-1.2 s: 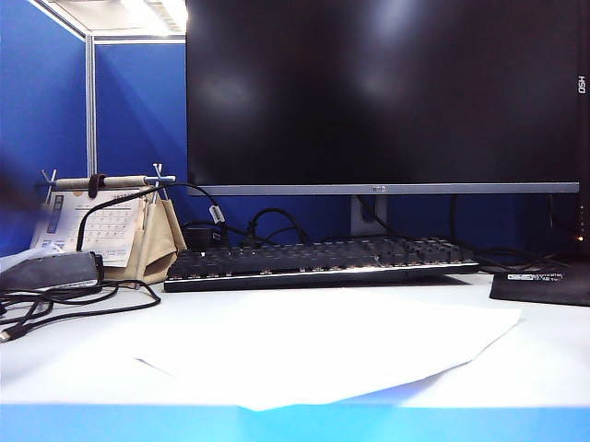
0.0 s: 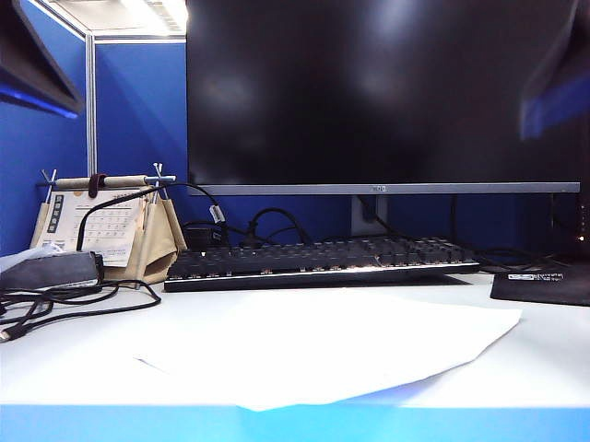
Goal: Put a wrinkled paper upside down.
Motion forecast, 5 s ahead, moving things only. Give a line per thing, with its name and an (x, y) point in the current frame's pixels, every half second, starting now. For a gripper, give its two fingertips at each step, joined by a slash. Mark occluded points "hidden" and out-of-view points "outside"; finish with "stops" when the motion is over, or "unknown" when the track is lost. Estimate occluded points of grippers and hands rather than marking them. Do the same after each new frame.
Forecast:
wrinkled white paper sheet: (326, 343) (326, 343) (326, 343) (326, 343) (324, 338) (346, 300) (424, 216) (522, 118) (469, 163) (420, 210) (430, 285)
robot's left gripper: (80, 115)/(81, 114) (81, 118)/(82, 117) (82, 117)/(83, 116) (82, 117)/(83, 116) (78, 123)/(79, 122) (77, 125)/(78, 124) (79, 124)/(80, 123) (87, 117)/(88, 116) (85, 120)/(86, 119) (94, 93)/(95, 92) (99, 85)/(100, 83)
robot's right gripper: (525, 123)/(527, 125) (411, 203)/(455, 271) (358, 265)/(418, 350) (348, 281)/(419, 378) (297, 356)/(362, 434) (329, 354)/(331, 356) (514, 185)/(516, 187) outside outside outside (574, 262)/(576, 261)

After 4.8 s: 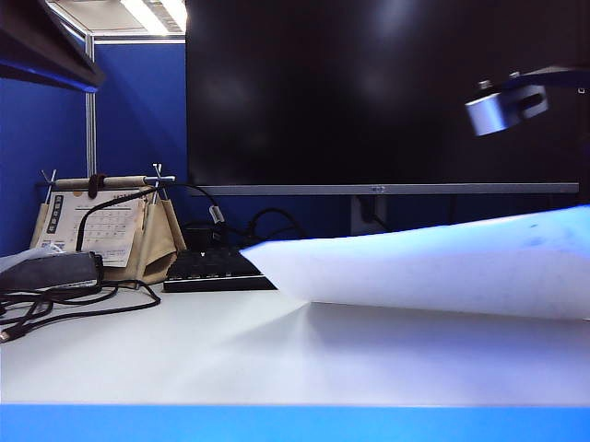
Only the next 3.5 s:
wrinkled white paper sheet: (438, 267) (420, 306) (404, 322) stops
robot's left gripper: (97, 88)/(98, 87) (105, 73)/(105, 71) (95, 44)/(96, 43) outside outside outside outside outside
robot's right gripper: outside (539, 323)/(540, 323) (496, 375)/(527, 355) (439, 163)/(475, 173) outside outside outside outside

